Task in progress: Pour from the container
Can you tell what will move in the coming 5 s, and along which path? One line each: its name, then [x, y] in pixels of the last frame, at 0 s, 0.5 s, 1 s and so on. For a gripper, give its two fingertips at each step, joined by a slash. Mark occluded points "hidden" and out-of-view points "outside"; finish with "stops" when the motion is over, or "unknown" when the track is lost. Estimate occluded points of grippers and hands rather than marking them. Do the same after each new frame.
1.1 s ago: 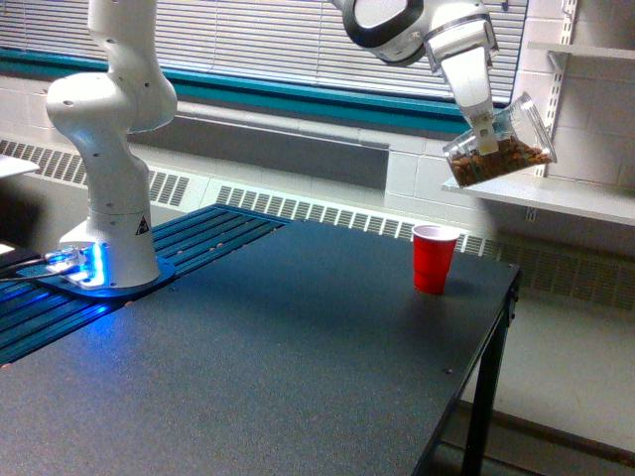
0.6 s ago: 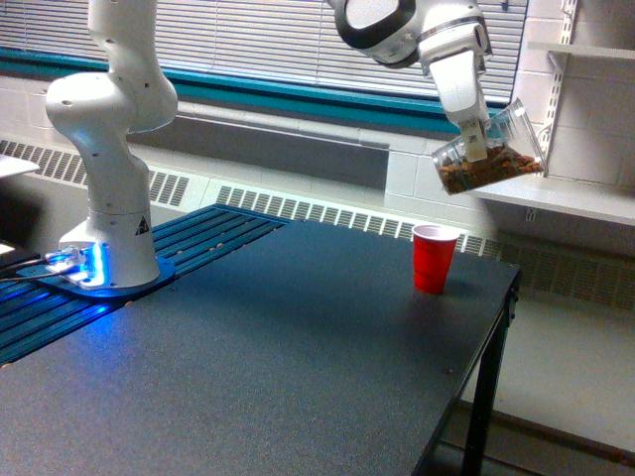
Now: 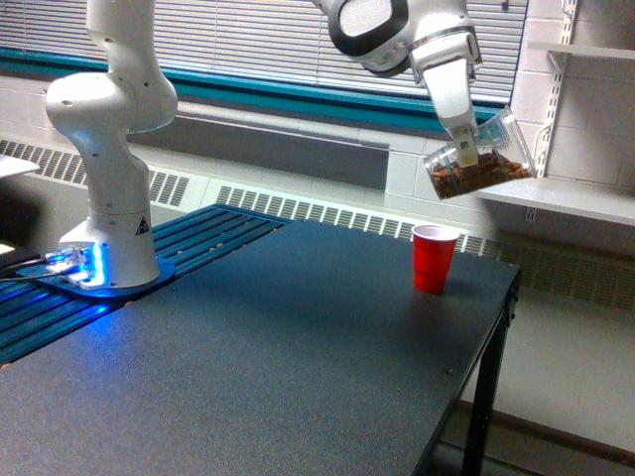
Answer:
clear plastic container: [480, 156] [468, 150] [448, 151] [425, 162] [406, 176] [400, 187] [401, 195] [408, 197] stops
pile of brown almonds: [477, 175] [466, 169] [446, 169] [421, 179] [400, 190] [394, 200] [394, 208] [400, 210] stops
gripper: [471, 165]/[471, 166] [461, 159]/[460, 160] [444, 159]/[443, 159] [423, 165]/[421, 165] [401, 182]/[399, 182] [396, 192]/[394, 192] [399, 199]/[396, 199] [407, 202]/[404, 203] [409, 205]/[406, 206] [408, 204]/[405, 204] [404, 206]/[401, 206]

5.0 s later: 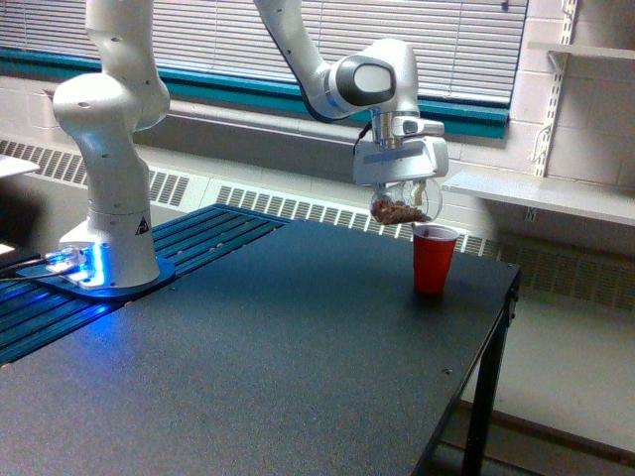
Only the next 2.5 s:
single brown almond: [414, 226] [382, 268] stops

